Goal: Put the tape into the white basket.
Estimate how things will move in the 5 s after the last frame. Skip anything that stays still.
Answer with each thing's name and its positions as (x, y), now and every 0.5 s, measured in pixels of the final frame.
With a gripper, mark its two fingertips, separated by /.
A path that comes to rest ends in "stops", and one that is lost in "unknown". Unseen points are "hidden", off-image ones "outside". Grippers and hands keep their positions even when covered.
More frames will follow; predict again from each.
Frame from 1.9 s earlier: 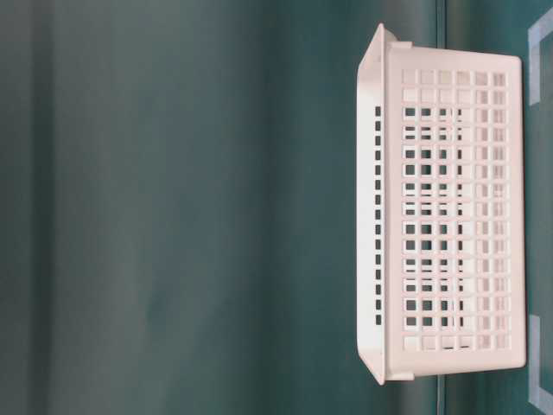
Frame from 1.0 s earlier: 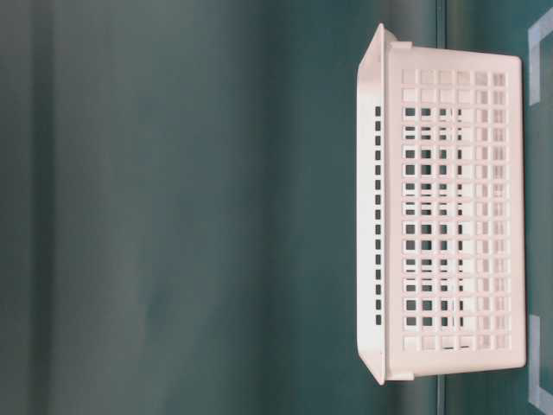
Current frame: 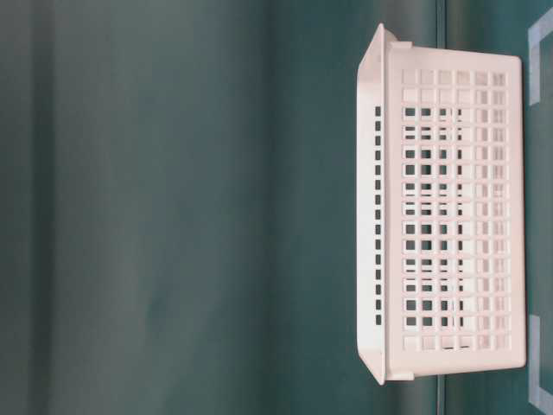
black robot gripper: outside (304, 7)/(319, 0) (384, 52)/(409, 9) (468, 92)/(521, 45) (531, 121)/(551, 74) outside outside outside outside outside outside

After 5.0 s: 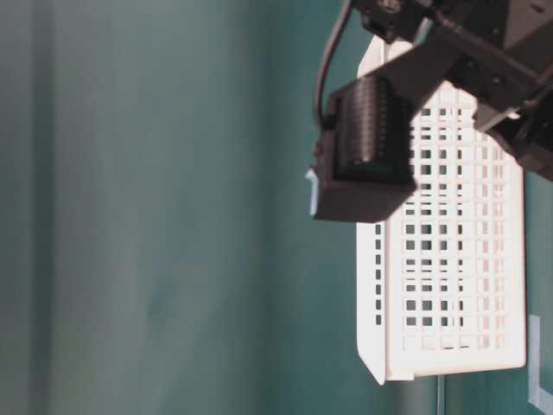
teal tape roll: hidden hidden hidden (524, 147) (429, 168) (370, 166) (340, 141) (337, 126) (405, 114) (495, 108) (496, 108)
black robot gripper: outside outside outside (515, 161)/(551, 116) (425, 179)/(452, 163) (375, 175)/(387, 170) (346, 150)/(352, 148) (344, 137)/(348, 135) (352, 127)/(356, 124) (322, 118)/(331, 114) (272, 112)/(285, 107)

